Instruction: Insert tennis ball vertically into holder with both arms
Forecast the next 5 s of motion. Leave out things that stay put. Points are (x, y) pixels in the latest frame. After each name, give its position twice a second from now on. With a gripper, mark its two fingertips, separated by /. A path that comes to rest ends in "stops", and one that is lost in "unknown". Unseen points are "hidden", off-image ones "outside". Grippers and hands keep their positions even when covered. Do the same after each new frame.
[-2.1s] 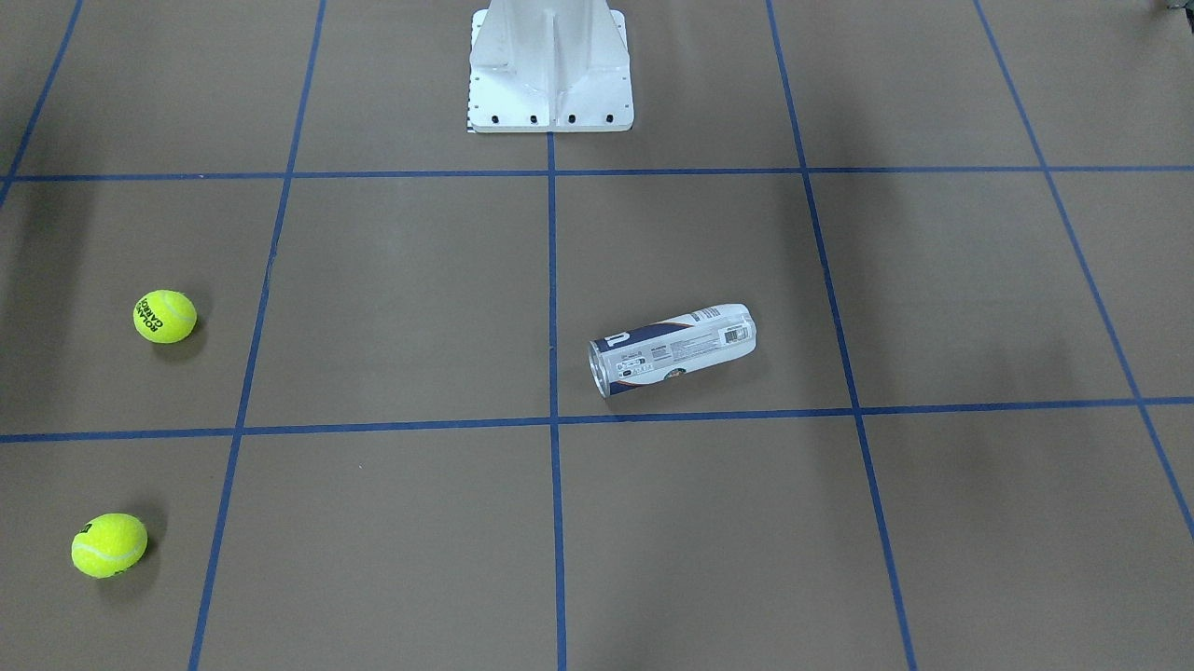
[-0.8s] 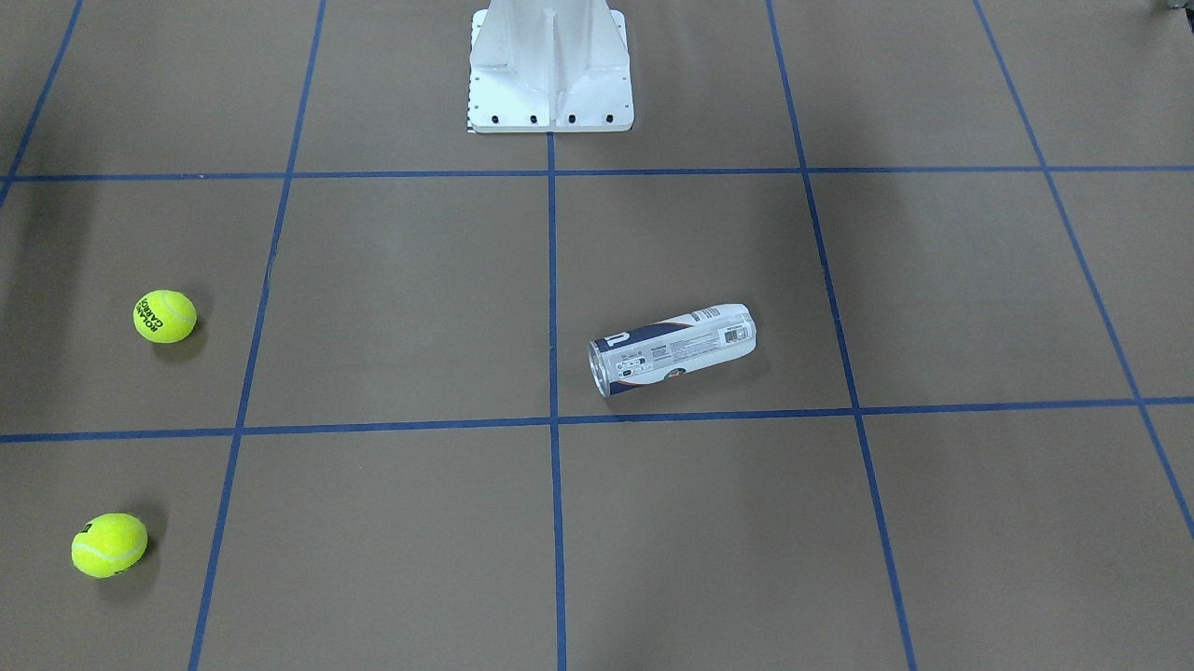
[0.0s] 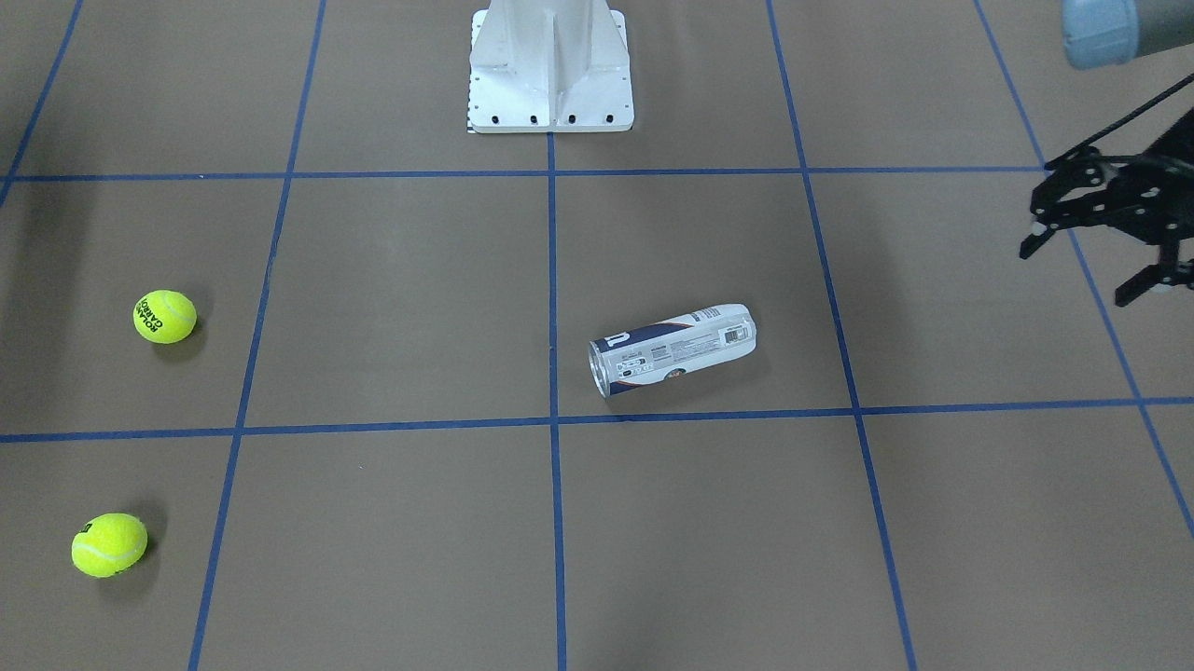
robot's left gripper: (1115, 297)/(1027, 254) (884, 308)/(823, 250) (730, 311)/(688, 255) (634, 332)/(601, 275) (611, 367)/(582, 310) (614, 378)/(588, 320) (614, 379)/(589, 322) (610, 386)/(586, 330) (613, 391)/(589, 335) (614, 399)/(591, 344) (615, 402)/(592, 347)

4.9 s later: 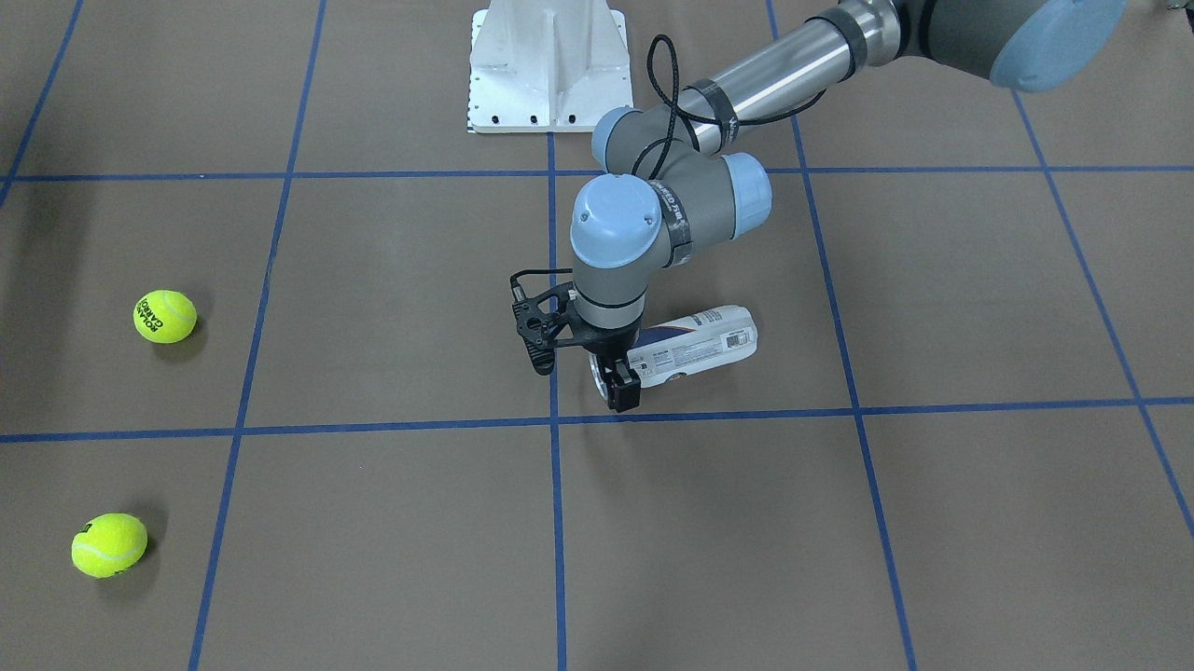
white tennis ball can: (674, 350) (673, 350) (672, 349) (662, 348) (642, 346) (623, 344) (608, 334) (598, 313) (588, 292) (579, 283) (574, 285)
robot's left gripper: (615, 402)/(592, 347) (614, 401)/(591, 346) (610, 397)/(588, 342) (609, 394)/(588, 341) (603, 391)/(585, 345) (580, 388)/(557, 340) (554, 386)/(519, 334) (595, 359)/(555, 303) (594, 305)/(554, 248) (586, 276)/(545, 220) (595, 296)/(551, 246)

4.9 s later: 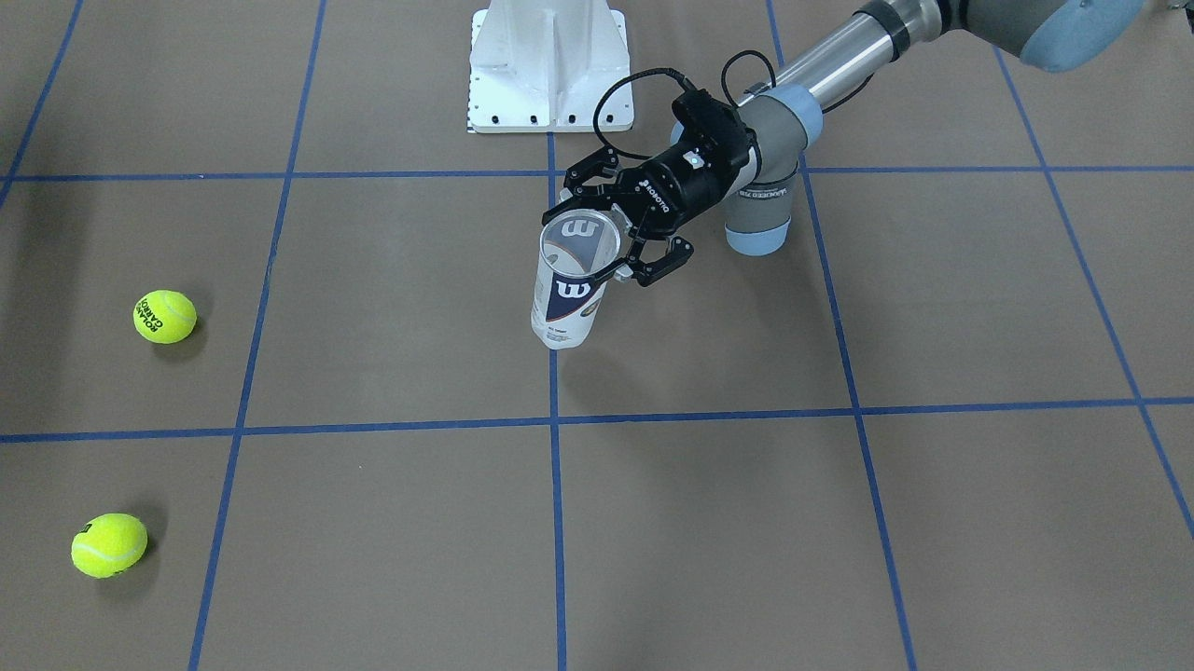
white tennis ball can: (573, 278) (578, 303) (579, 313) (580, 313) (583, 313) stops
robot's left gripper: (592, 284)/(549, 231) (596, 313)/(552, 266) (589, 315)/(545, 267) (589, 316)/(546, 268) (592, 316)/(549, 269) (596, 317)/(551, 267) (603, 318)/(551, 261) (605, 314)/(553, 256) (623, 291)/(568, 232) (704, 270)/(645, 213) (740, 284)/(689, 234)

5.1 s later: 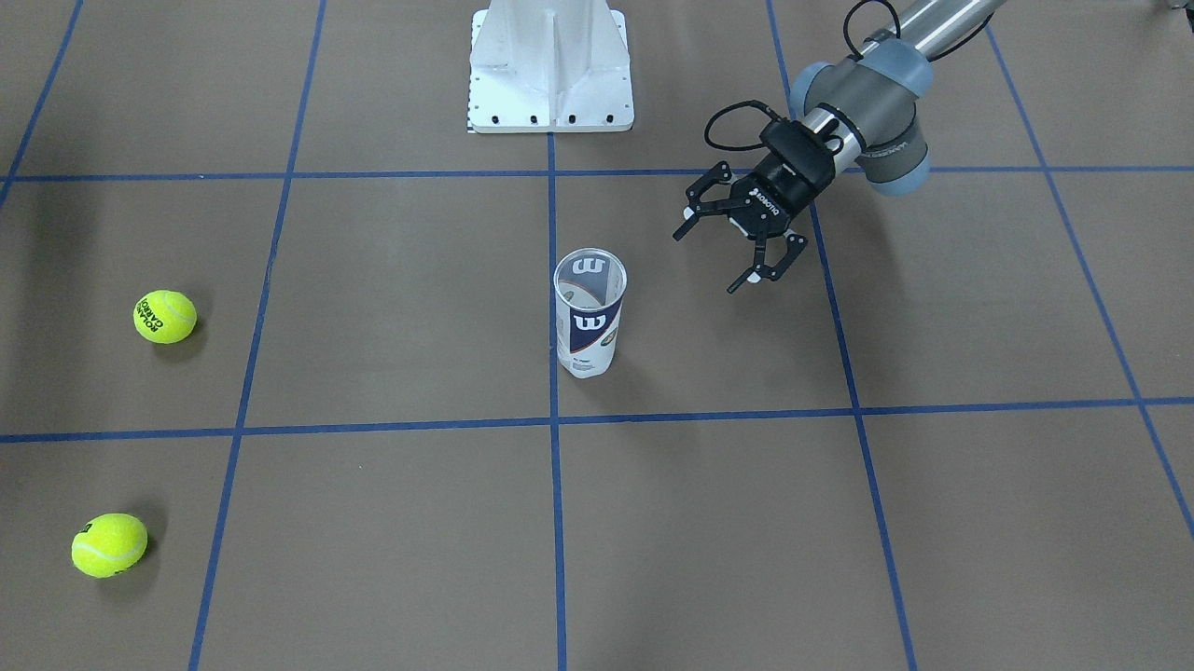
yellow tennis ball with black lettering: (164, 317) (164, 317) (164, 317) (164, 317) (164, 317) (164, 317) (163, 318) (161, 320) (165, 320) (176, 319) (209, 321)
robot's left gripper: (724, 290)/(675, 242) (679, 306)/(631, 260) (675, 310)/(627, 264) (676, 312)/(628, 266) (678, 313)/(630, 267) (681, 313)/(632, 267) (683, 314)/(634, 268) (685, 317)/(636, 272) (684, 319)/(636, 273) (663, 329)/(615, 283) (643, 344)/(593, 298)
robot's right gripper: outside outside (74, 305)/(1, 310) (159, 304)/(88, 312) (190, 305)/(120, 314) (206, 307)/(137, 316) (210, 311)/(142, 320) (204, 315)/(146, 323) (192, 318)/(139, 325) (224, 319)/(169, 331) (256, 318)/(201, 334)

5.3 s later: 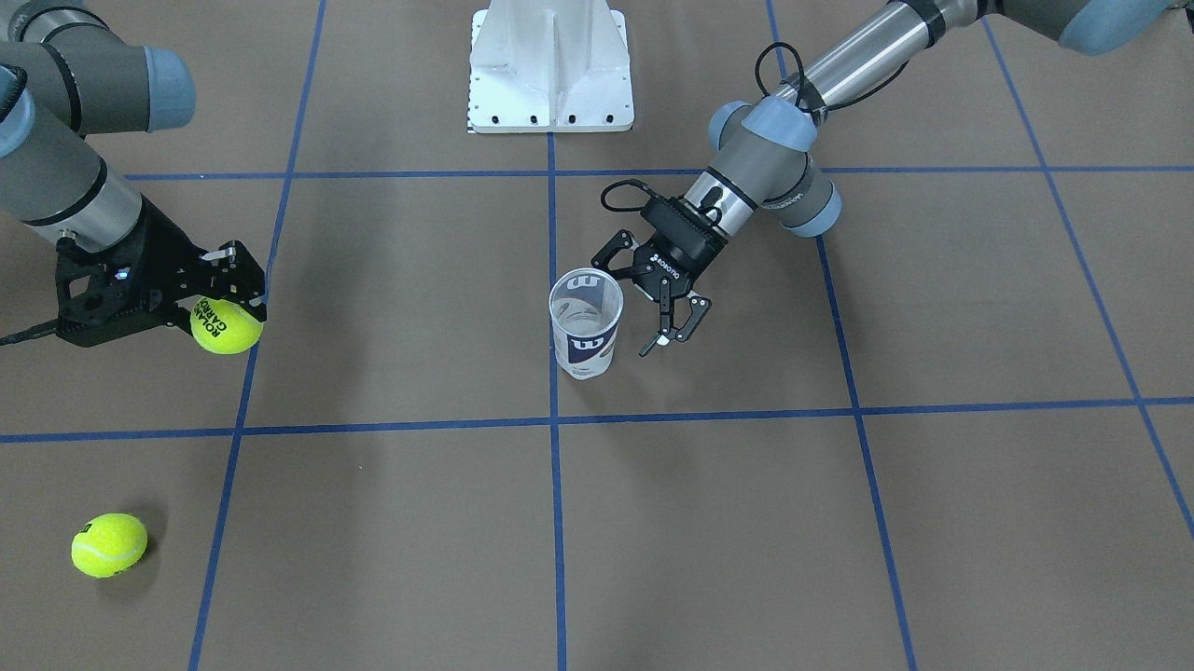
yellow tennis ball with black lettering: (228, 322) (233, 319) (239, 315) (249, 308) (287, 294) (339, 278) (385, 261) (425, 244) (468, 231) (524, 232) (562, 242)
robot's left gripper: (639, 352)/(589, 307) (621, 346)/(573, 301) (615, 339)/(567, 294) (606, 347)/(558, 303) (603, 351)/(555, 307) (605, 353)/(556, 310) (605, 354)/(556, 311) (602, 357)/(552, 314) stops
robot's right gripper: (263, 318)/(208, 334) (271, 316)/(216, 333) (275, 310)/(220, 328) (287, 301)/(232, 322) (323, 291)/(268, 315) (380, 272)/(326, 297) (419, 257)/(365, 282) (454, 241)/(400, 266) (510, 219)/(456, 245) (578, 225)/(522, 250) (617, 260)/(558, 282)

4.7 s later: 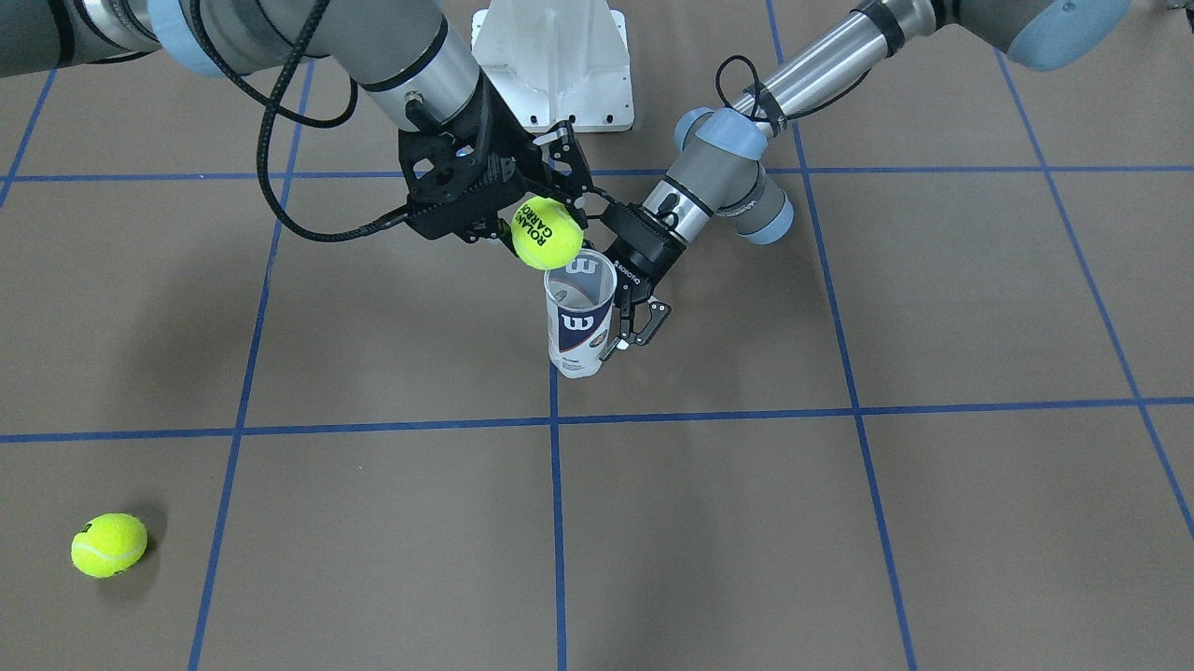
yellow tennis ball with black lettering: (549, 233) (572, 249) (596, 265) (587, 263) (572, 258) (577, 269) (583, 280) stops
robot's right gripper: (595, 238)/(538, 262) (625, 268)/(565, 290) (635, 265)/(578, 286) (626, 260)/(569, 280) (602, 254)/(547, 274) (608, 248)/(539, 273) (616, 239)/(537, 266) (616, 235)/(536, 263) (614, 237)/(538, 264) (582, 263)/(560, 270) (565, 271)/(565, 271)

